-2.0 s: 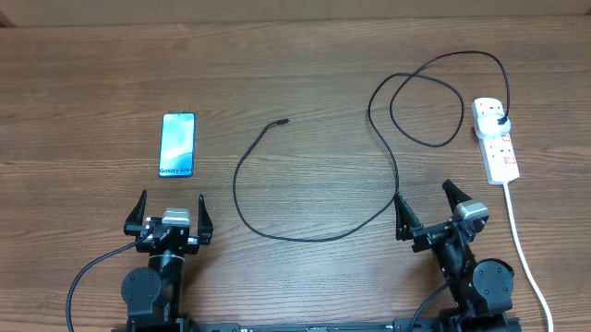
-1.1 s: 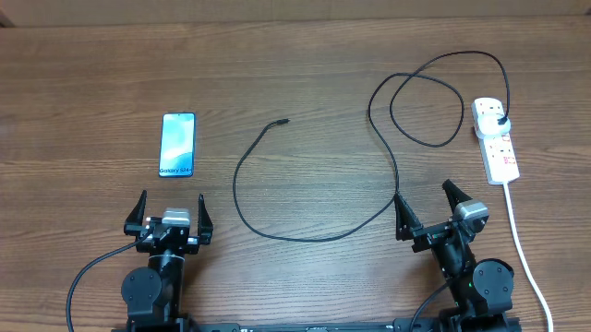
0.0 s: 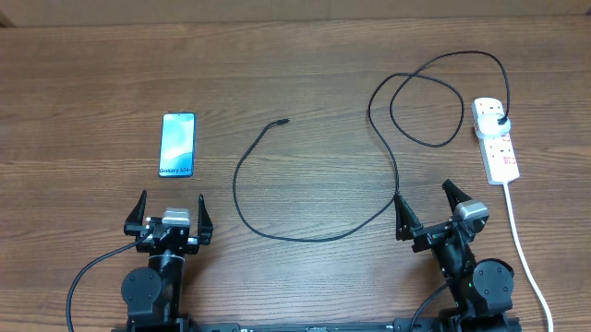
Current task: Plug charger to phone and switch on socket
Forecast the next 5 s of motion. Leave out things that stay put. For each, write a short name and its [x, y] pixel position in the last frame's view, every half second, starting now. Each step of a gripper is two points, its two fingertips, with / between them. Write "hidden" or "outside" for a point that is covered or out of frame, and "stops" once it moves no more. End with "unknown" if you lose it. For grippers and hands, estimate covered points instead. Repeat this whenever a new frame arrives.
robot's left gripper: [148, 193]/[200, 197] [148, 193]/[200, 197] [148, 193]/[200, 197] [148, 193]/[200, 197] [148, 193]/[200, 197] [148, 193]/[199, 197] [147, 193]/[199, 196] [148, 193]/[199, 196] [147, 195]/[198, 195] [137, 188]/[192, 186] [134, 162]/[189, 160]

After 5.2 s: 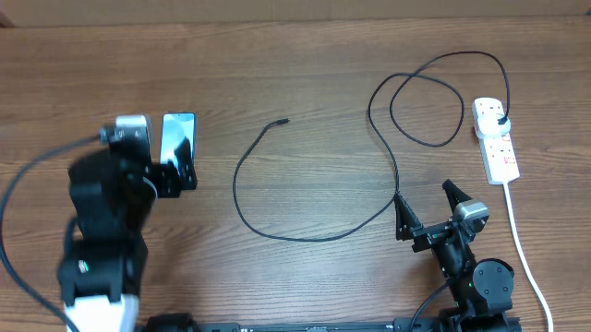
blue-screen Galaxy smartphone: [177, 145] [177, 145] [177, 145] [177, 145] [177, 145] [177, 145] [177, 145] [182, 153] [189, 163] stops
robot's left gripper: [132, 144]/[186, 142] [147, 113]/[197, 110] [153, 129]/[199, 123] [158, 142]/[201, 136] [157, 140]/[199, 134] [160, 148]/[200, 142] [161, 139]/[201, 134] [167, 149]/[199, 144] [175, 167]/[207, 157] stops

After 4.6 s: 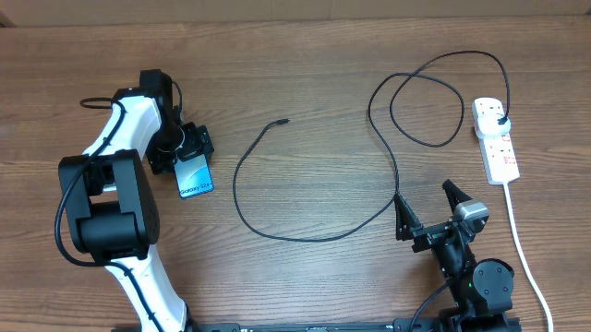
blue-screen Galaxy smartphone: [190, 165] [190, 166] [189, 166] [187, 166] [187, 168] [185, 150] [204, 142] [225, 139] [244, 138] [259, 133] [272, 130]
robot's left gripper: [175, 170]/[210, 156] [172, 170]/[208, 157] [170, 170]/[206, 162] [171, 170]/[205, 162] [173, 170]/[202, 162] [171, 149]/[201, 141] [187, 141]/[216, 131] [223, 138]/[250, 125] [233, 143]/[257, 124] [256, 138]/[274, 113] [269, 134]/[282, 104]

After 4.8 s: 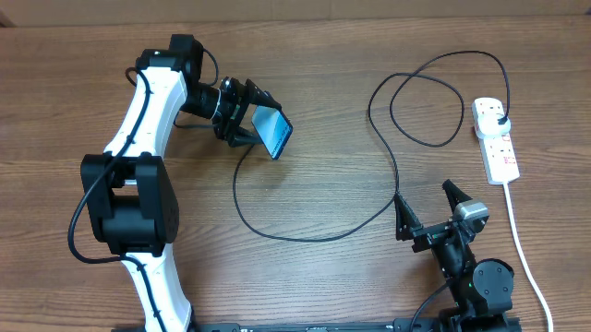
blue-screen Galaxy smartphone: [268, 129] [279, 131] [291, 133] [302, 135] [301, 136] [299, 137] [276, 146] [267, 151] [276, 155] [284, 156] [285, 155]
robot's left gripper: [265, 136]/[279, 107] [275, 131]/[284, 99] [284, 138]/[294, 104] [297, 144]/[310, 111] [298, 145]/[310, 112] [297, 145]/[309, 113] [266, 159]/[286, 133] [257, 162]/[280, 139] [271, 164]/[295, 143] stops
robot's right gripper: [400, 195]/[445, 182] [399, 195]/[445, 182] [399, 195]/[445, 182] [400, 195]/[445, 182] [399, 195]/[445, 182] [400, 195]/[445, 182] [400, 195]/[445, 182] [400, 195]/[445, 182] [395, 198]/[437, 183] [383, 193]/[421, 179] [370, 163]/[406, 157]

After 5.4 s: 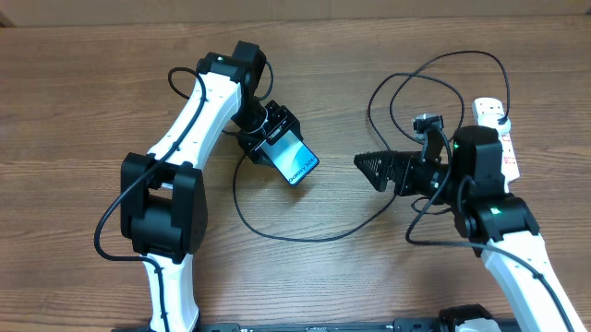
blue-screen Galaxy smartphone: [287, 154] [292, 152] [296, 148] [306, 153] [310, 156] [311, 157] [310, 155] [311, 153] [332, 124] [357, 88] [362, 77]
robot's left gripper: [276, 162]/[299, 139] [282, 162]/[303, 138] [291, 159]/[310, 132] [303, 165]/[323, 138] [309, 169]/[329, 142] [308, 169]/[329, 142] [307, 167]/[327, 141] [308, 172]/[336, 136] [313, 142]/[340, 112] [342, 101]/[358, 75] [352, 77]/[361, 55]
robot's right gripper: [358, 159]/[385, 158] [342, 152]/[361, 160] [322, 154]/[341, 166] [317, 154]/[332, 165] [313, 157]/[326, 166] [318, 158]/[322, 161] [318, 157]/[318, 158] [317, 155]/[317, 155] [334, 137]/[334, 137] [364, 86]/[364, 86] [361, 83]/[361, 83]

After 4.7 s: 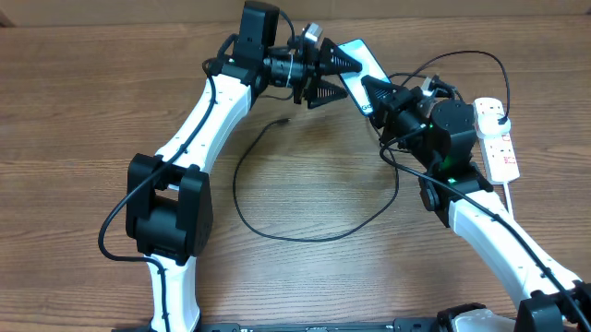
blue-screen Galaxy smartphone: [365, 77] [360, 77] [356, 77] [354, 76] [352, 76] [337, 88] [276, 87] [231, 83] [214, 76] [206, 75] [206, 75]
robot's left gripper: [347, 91]/[360, 66] [353, 73]/[360, 56] [354, 66]/[356, 60] [355, 63]/[356, 62] [354, 61]/[354, 61] [332, 76]/[333, 75] [271, 81]/[271, 81] [234, 64]/[234, 64] [207, 59]/[207, 59] stops
robot's right gripper: [364, 82]/[364, 83] [359, 83]/[359, 83] [355, 83]/[355, 83] [356, 82]/[356, 82] [355, 76]/[352, 91] [353, 94]/[353, 118] [350, 135]/[363, 152] [348, 156]/[359, 164] [322, 105]/[334, 112] [274, 120]/[288, 130] [273, 117]/[281, 125]

